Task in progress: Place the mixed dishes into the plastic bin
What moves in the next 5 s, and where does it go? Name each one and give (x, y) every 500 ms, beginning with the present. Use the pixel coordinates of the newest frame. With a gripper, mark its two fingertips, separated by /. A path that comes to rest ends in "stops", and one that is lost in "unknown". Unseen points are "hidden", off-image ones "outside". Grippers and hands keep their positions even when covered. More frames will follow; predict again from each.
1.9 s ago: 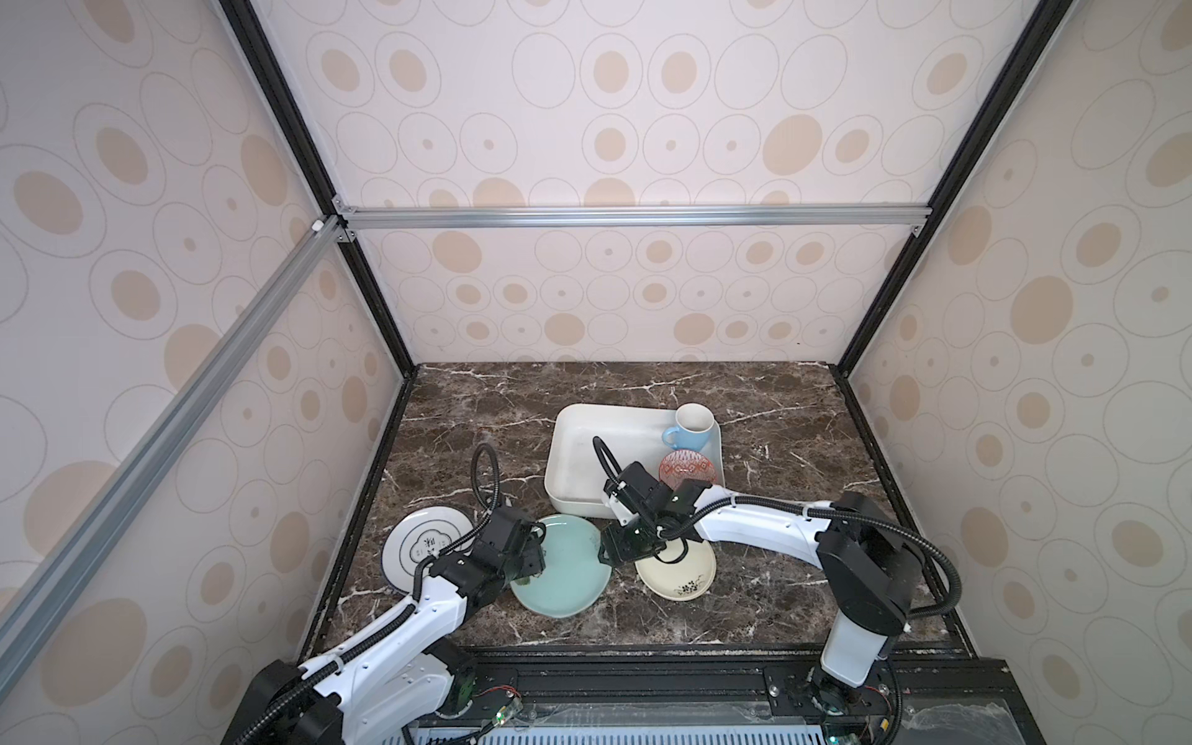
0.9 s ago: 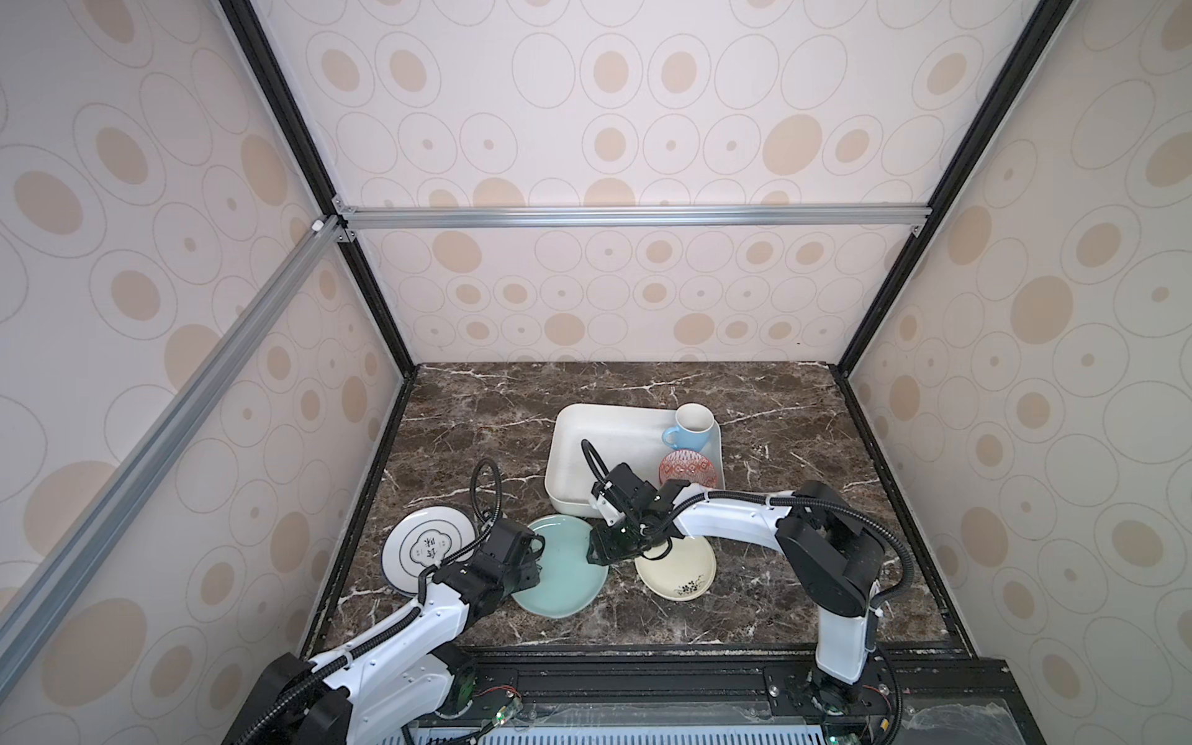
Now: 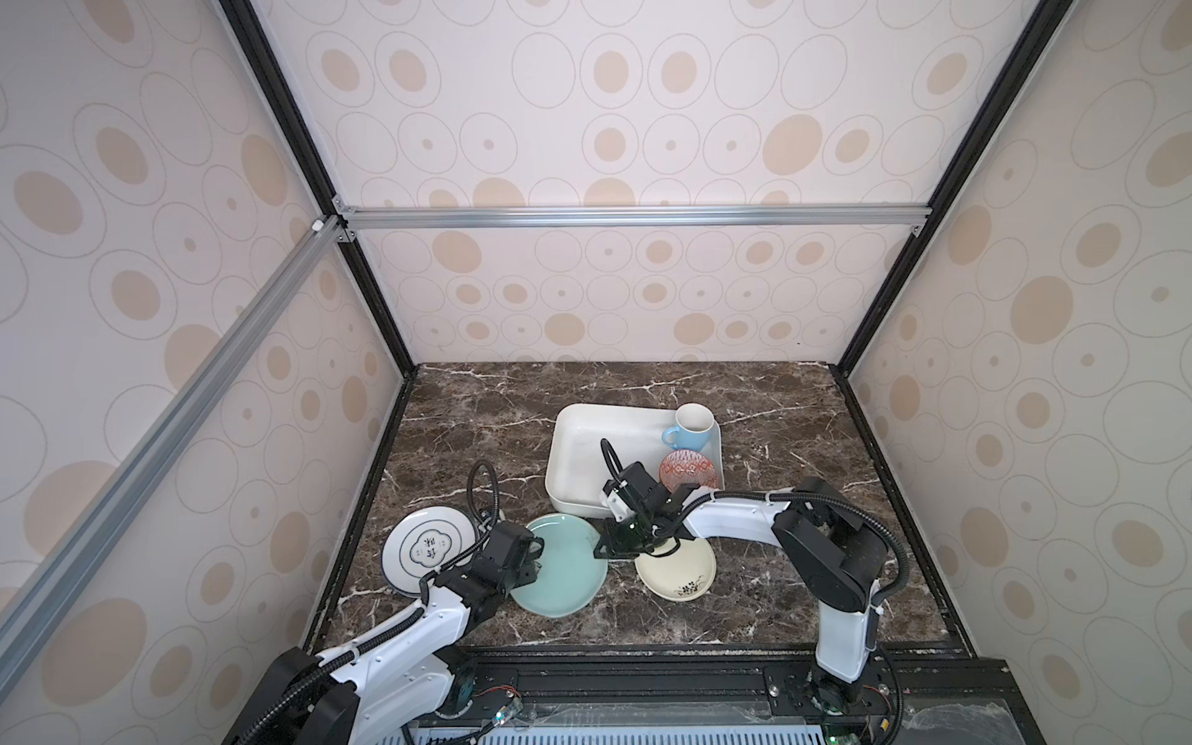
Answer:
mint green flower plate: (557, 566) (553, 576) (549, 583) (563, 570) (566, 568) (561, 566) (578, 515) (595, 463) (605, 447) (604, 462) (605, 464)
robot's left gripper: (507, 564)/(529, 557) (499, 569)/(544, 557) (502, 554)/(548, 542) (504, 545)/(550, 534) (499, 513)/(547, 502) (486, 510)/(533, 497) (474, 491)/(522, 477) (469, 483)/(518, 469) (480, 472)/(528, 461) stops
robot's right gripper: (592, 556)/(596, 556) (588, 564)/(590, 564) (589, 568)/(591, 568) (601, 551)/(602, 551) (603, 547)/(604, 547) (599, 543)/(600, 543) (594, 521)/(595, 521) (619, 464)/(620, 465) (645, 440)/(646, 441) (642, 453)/(643, 454) (636, 451)/(640, 453)

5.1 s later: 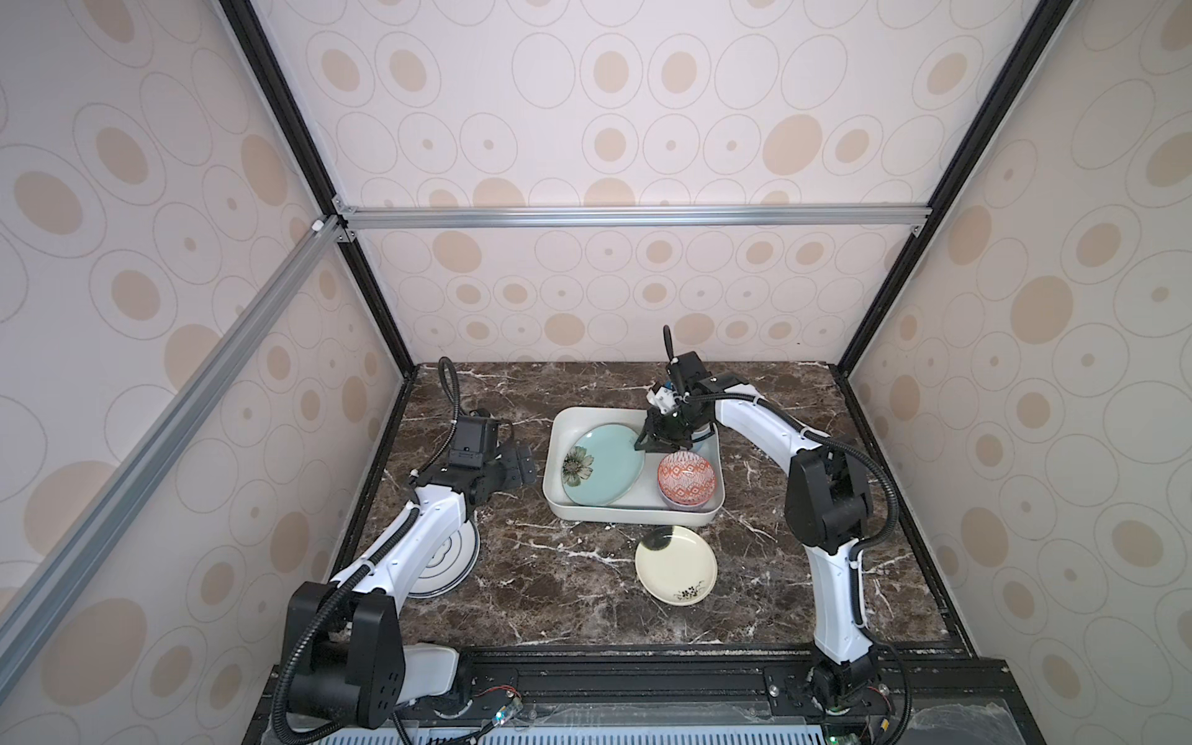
white plate with black characters: (430, 549) (430, 549) (430, 549) (430, 549) (430, 549) (428, 550) (425, 551) (427, 550) (450, 538) (482, 530) (504, 528)
plate with dark green lettered rim: (432, 553) (432, 553) (432, 553) (432, 553) (432, 553) (430, 553) (428, 555) (431, 553) (450, 542) (482, 534) (504, 531)
plate with green and red rim: (434, 557) (434, 557) (434, 557) (434, 557) (434, 557) (432, 557) (430, 557) (432, 556) (451, 545) (482, 536) (504, 535)
robot's left gripper: (483, 473)/(529, 462) (484, 472)/(529, 461) (475, 476)/(520, 464) (419, 504)/(465, 480) (377, 543)/(419, 508) (379, 559)/(420, 523) (366, 561)/(407, 524) (375, 569)/(414, 532) (405, 549)/(442, 519) (439, 535)/(476, 513) (462, 536)/(500, 516)
robot's right gripper: (634, 446)/(641, 448) (634, 447)/(648, 451) (634, 439)/(649, 443) (623, 466)/(638, 466) (628, 490)/(642, 489) (629, 485)/(644, 484) (627, 483)/(642, 482) (629, 483)/(644, 482) (634, 483)/(649, 482) (635, 483)/(650, 483) (647, 498)/(664, 496)

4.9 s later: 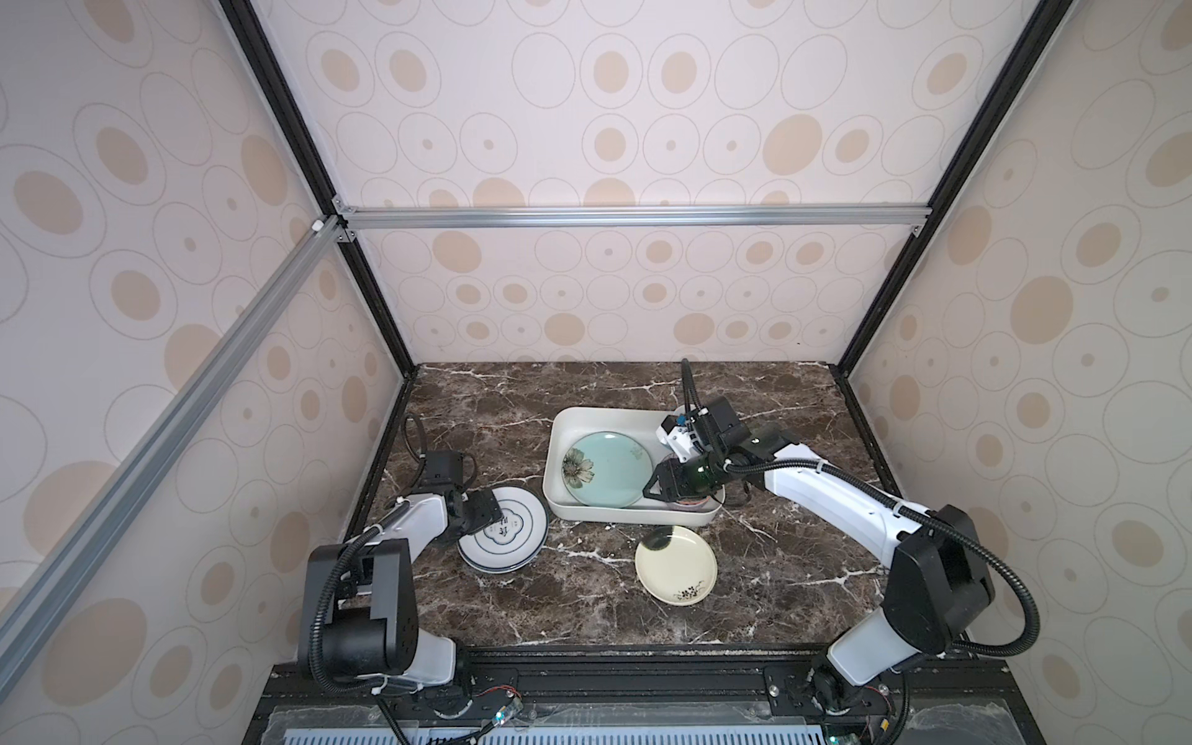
mint green flower plate: (607, 467) (607, 467) (608, 467) (613, 457) (618, 441) stops
white plate with black characters: (503, 527) (509, 530) (513, 531) (524, 528) (543, 523) (578, 524) (595, 525) stops
plate with dark green lettered rim: (503, 531) (509, 534) (514, 535) (526, 532) (544, 527) (578, 527) (595, 529) stops
plate with green and red rim: (503, 535) (509, 536) (514, 536) (526, 533) (544, 529) (578, 529) (595, 531) stops
white plastic bin: (633, 464) (633, 464) (636, 464) (640, 453) (644, 437) stops
light blue mug: hidden (687, 428) (690, 427) (693, 417) (694, 400) stops
red patterned bowl: (685, 479) hidden hidden hidden hidden (697, 440) stops
robot's left gripper: (459, 535)/(497, 514) (468, 540)/(506, 520) (472, 541)/(511, 522) (484, 537)/(522, 520) (499, 532)/(537, 518) (536, 527)/(573, 518) (541, 550)/(578, 543) (536, 549)/(560, 545) (536, 541)/(549, 538) (547, 531)/(548, 531) (550, 528)/(550, 527)
robot's right gripper: (643, 492)/(659, 491) (644, 531)/(661, 527) (632, 538)/(650, 534) (630, 517)/(648, 514) (637, 493)/(654, 491) (642, 493)/(659, 492) (636, 503)/(648, 504) (635, 505)/(645, 506) stops

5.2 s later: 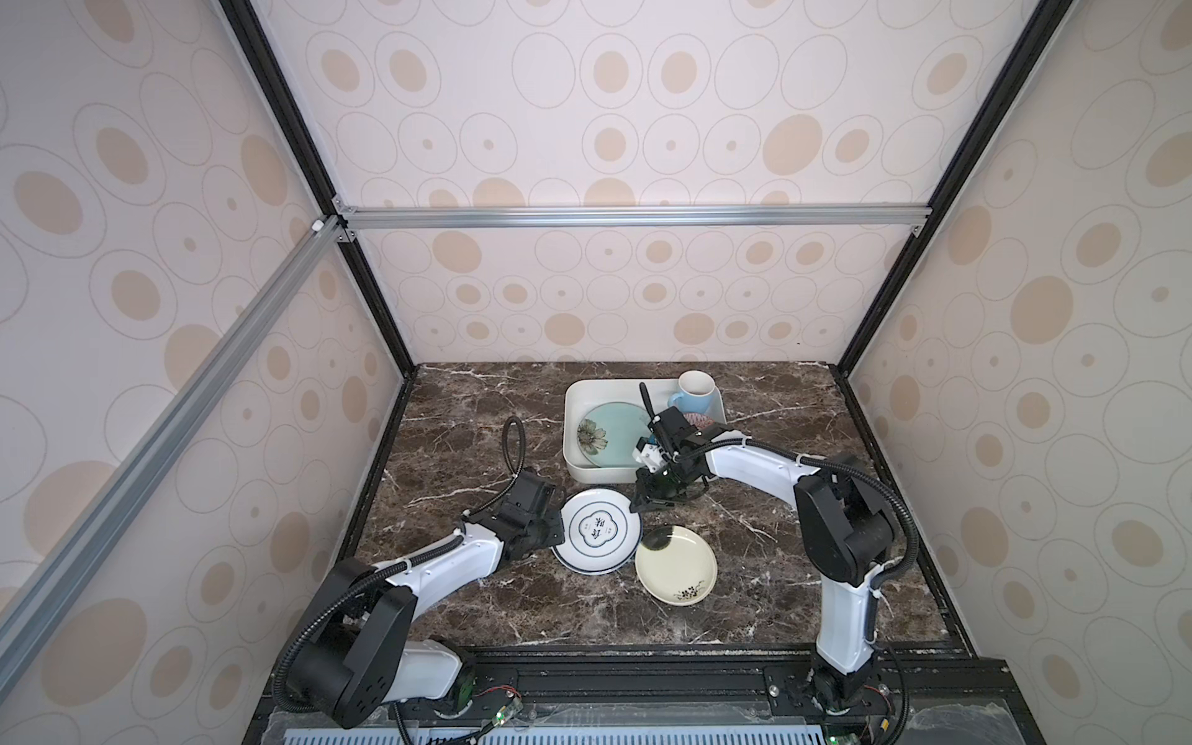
white plate with black characters: (596, 529) (592, 527) (590, 525) (593, 507) (598, 456) (617, 417) (619, 429) stops
robot's left gripper: (550, 527)/(551, 527) (548, 526)/(550, 526) (539, 529)/(549, 527) (509, 500)/(555, 490) (498, 480)/(545, 470) (505, 478)/(551, 469) (509, 478)/(554, 469) (511, 475)/(556, 467) (513, 475)/(557, 467) (513, 476)/(558, 468) (516, 498)/(545, 492)
robot's right gripper: (629, 508)/(634, 509) (624, 510)/(625, 510) (623, 506)/(623, 506) (624, 495)/(625, 495) (638, 428)/(639, 428) (650, 406)/(651, 406) (650, 418)/(651, 418) stops

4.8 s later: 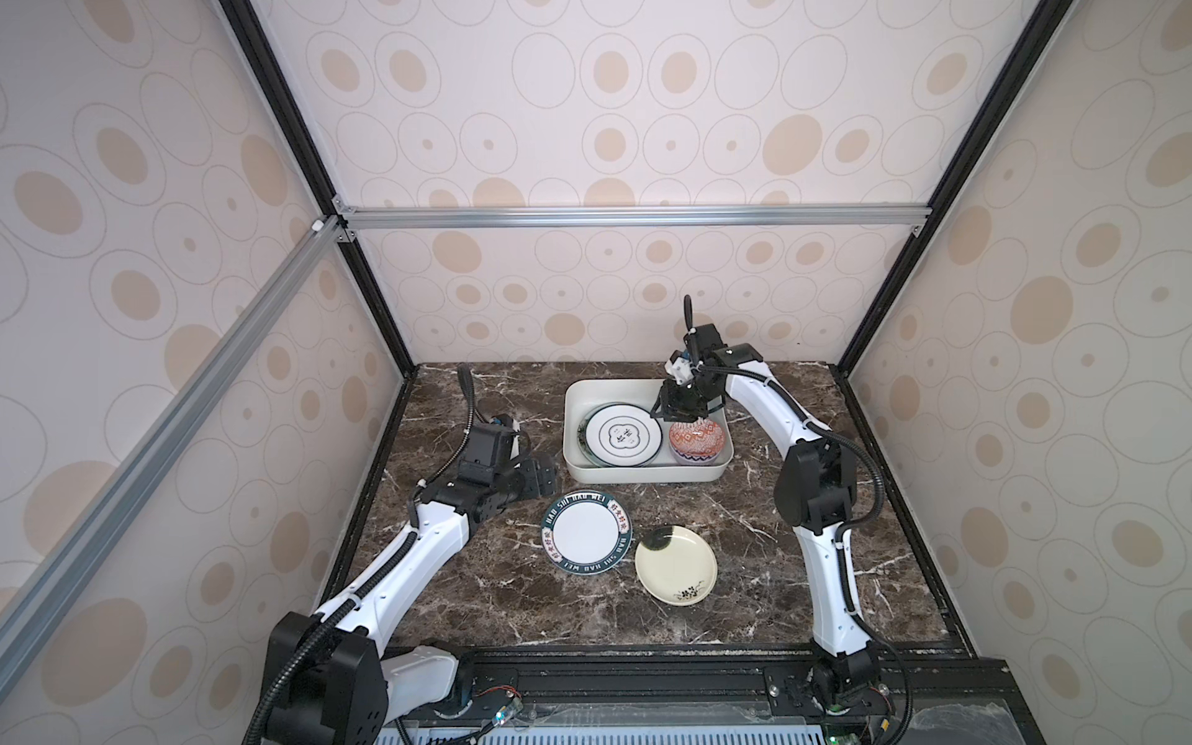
robot's left gripper: (513, 478)/(555, 470) (520, 533)/(535, 528) (529, 539)/(541, 535) (538, 542)/(544, 541) (540, 540)/(545, 538) (544, 535)/(547, 534) (550, 529)/(551, 528) (551, 527)/(552, 527) (551, 527)/(552, 527) (552, 527)/(552, 527) (543, 537)/(555, 533)
robot's right gripper: (650, 412)/(662, 416) (632, 460)/(638, 459) (627, 506)/(634, 506) (625, 505)/(632, 505) (627, 507)/(635, 507) stops

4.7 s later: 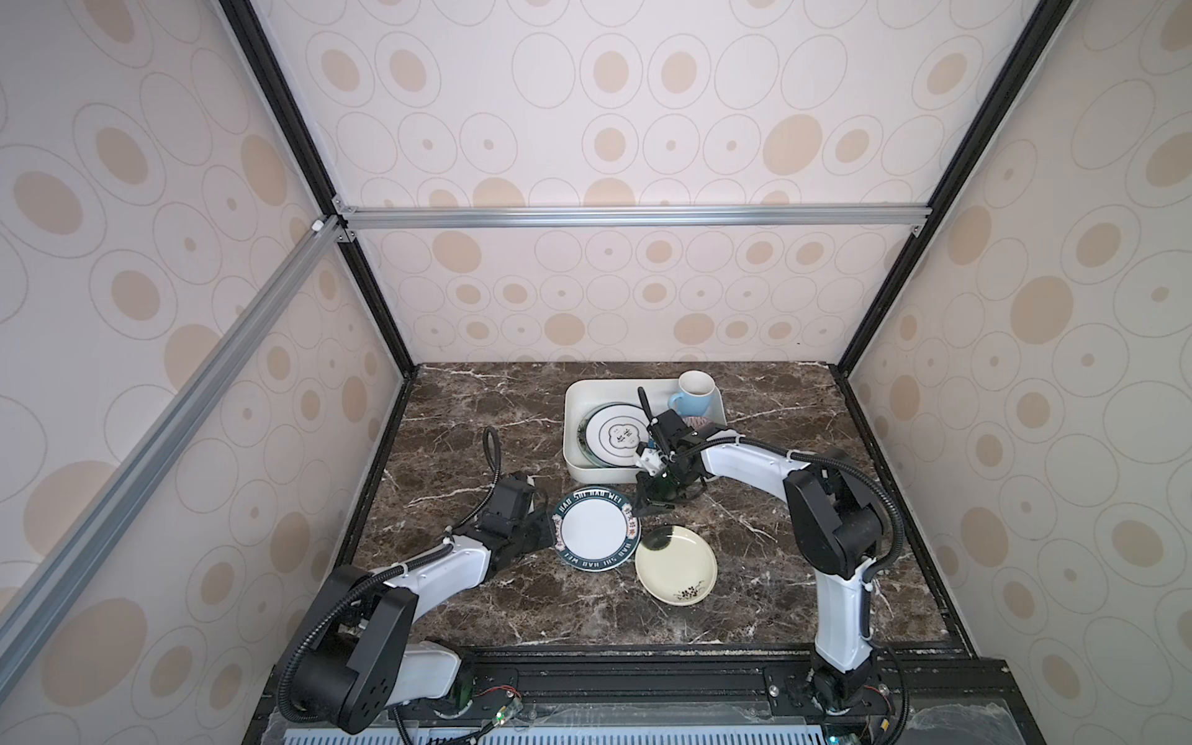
plate with dark green lettered rim: (594, 529) (590, 530) (587, 531) (583, 529) (587, 525) (585, 517) (582, 508) (587, 486) (609, 441) (620, 428) (623, 428)
robot's left gripper: (549, 529)/(554, 527) (541, 536)/(555, 532) (539, 536)/(557, 531) (543, 536)/(550, 534) (547, 524)/(550, 523) (547, 511)/(549, 511) (546, 508)/(547, 508) (547, 478)/(549, 478) (572, 431)/(574, 431) (589, 417)/(590, 417) (592, 416)/(594, 416)
robot's right gripper: (631, 513)/(635, 513) (629, 514)/(630, 514) (627, 514)/(627, 514) (623, 515)/(624, 515) (619, 514)/(627, 515) (621, 501)/(640, 501) (630, 499)/(653, 501) (635, 495)/(669, 495) (657, 488)/(693, 486) (676, 484)/(712, 486) (682, 481)/(717, 485)

